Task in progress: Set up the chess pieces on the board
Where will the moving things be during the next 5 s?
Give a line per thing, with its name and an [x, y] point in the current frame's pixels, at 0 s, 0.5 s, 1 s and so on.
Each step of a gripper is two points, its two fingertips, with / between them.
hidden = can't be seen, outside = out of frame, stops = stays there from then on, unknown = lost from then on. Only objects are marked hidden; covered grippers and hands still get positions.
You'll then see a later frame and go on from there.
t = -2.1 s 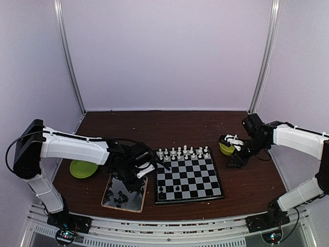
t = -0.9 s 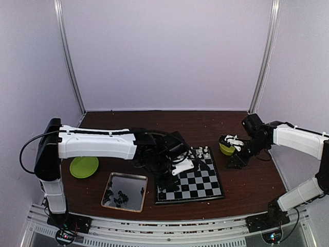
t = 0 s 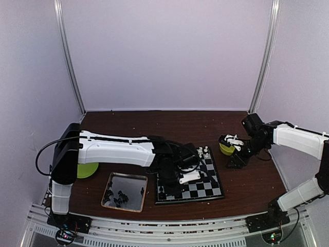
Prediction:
black chess knight: [142, 191] [142, 191] [142, 191] [142, 191] [142, 191] [141, 190] [137, 189] [134, 187] [137, 181] hidden hidden
robot's left gripper: [177, 193]/[177, 194] [177, 193]/[177, 194] [177, 192]/[178, 196] [155, 166]/[159, 172] [139, 179]/[143, 183] [143, 187]/[145, 189] [142, 190]/[144, 191] [134, 186]/[134, 186] [148, 175]/[149, 176] [170, 193]/[170, 194] [172, 193]/[172, 194]

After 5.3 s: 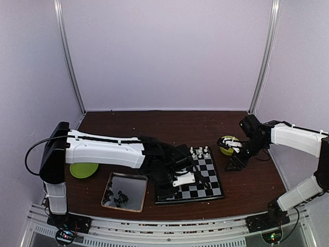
robot's left gripper: [171, 194]/[171, 195] [170, 193]/[170, 194] [170, 194]/[170, 195] [170, 192]/[171, 196] [155, 164]/[157, 169] [120, 181]/[122, 183] [116, 186]/[121, 190] [121, 186]/[125, 191] [120, 188]/[123, 194] stops

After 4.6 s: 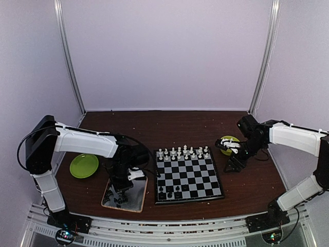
tall black chess piece: [122, 195] [122, 192] [124, 191] [126, 191] [127, 191] [127, 192] [125, 193] [125, 193] [124, 192] [123, 188] [126, 185]
robot's left gripper: [118, 188]/[121, 195] [118, 186]/[120, 192] [118, 178]/[120, 184] [124, 176]/[129, 181] [124, 183]/[125, 190] [127, 185]/[126, 193] [125, 185]/[124, 195] [123, 186]/[122, 194] [121, 189]/[121, 193] [134, 175]/[134, 176] [127, 175]/[127, 183]

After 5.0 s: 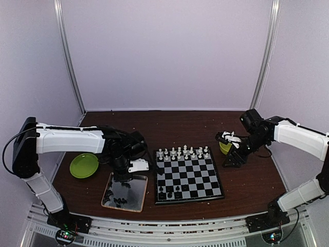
tall black chess piece: [126, 185] [119, 184] [114, 183] [112, 183] [112, 183] [112, 183] [117, 182] [125, 183] [137, 184] [159, 196] [176, 224]
robot's left gripper: [127, 175]/[127, 183] [127, 180]/[127, 187] [124, 177]/[125, 184] [112, 161]/[117, 165] [107, 176]/[113, 176] [111, 180]/[117, 180] [113, 180]/[119, 180] [119, 178]/[121, 178] [137, 183]/[138, 184] [163, 171]/[164, 172] [145, 170]/[147, 172]
robot's right gripper: [223, 166]/[227, 157] [222, 167]/[226, 158] [222, 168]/[226, 159] [222, 168]/[226, 160] [222, 169]/[226, 161] [222, 170]/[226, 161] [222, 170]/[226, 161] [222, 170]/[226, 162] [220, 171]/[222, 162] [200, 167]/[199, 152] [196, 172]/[194, 157]

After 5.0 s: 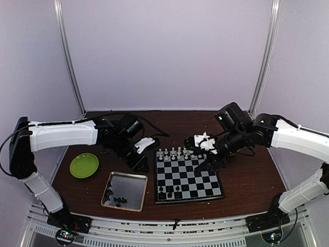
tall black chess piece: [176, 224] [176, 224] [176, 224] hidden hidden [189, 167] [192, 160] [194, 151] [195, 151] [194, 151] [193, 165]
robot's left gripper: [147, 170]/[149, 172] [123, 147]/[135, 155] [125, 144]/[137, 149] [128, 146]/[139, 151] [130, 148]/[141, 152] [136, 137]/[146, 142] [176, 138]/[181, 148] [199, 140]/[203, 148] [202, 144]/[203, 147] [201, 144]/[202, 146] [188, 161]/[189, 163]
robot's right gripper: [195, 171]/[194, 156] [194, 212]/[185, 199] [182, 220]/[174, 210] [181, 225]/[173, 217] [181, 224]/[177, 220] [185, 191]/[183, 187] [202, 153]/[202, 151] [202, 151]/[202, 149] [203, 151]/[202, 149] [206, 155]/[205, 149] [218, 146]/[218, 139]

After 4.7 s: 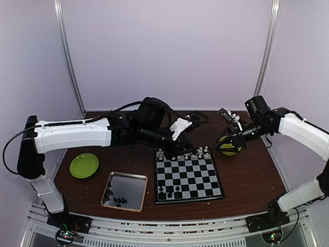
tall black chess piece: [193, 151] [192, 178] [193, 188] [194, 192] stops
robot's left gripper: [193, 148]/[194, 150] [194, 173]/[195, 175] [197, 187]/[197, 189] [195, 191]/[195, 193] [195, 191]/[195, 193] [195, 189]/[195, 195] [180, 162]/[182, 172] [126, 167]/[131, 173] [125, 190]/[128, 195] [123, 196]/[126, 200] [124, 199]/[125, 199]

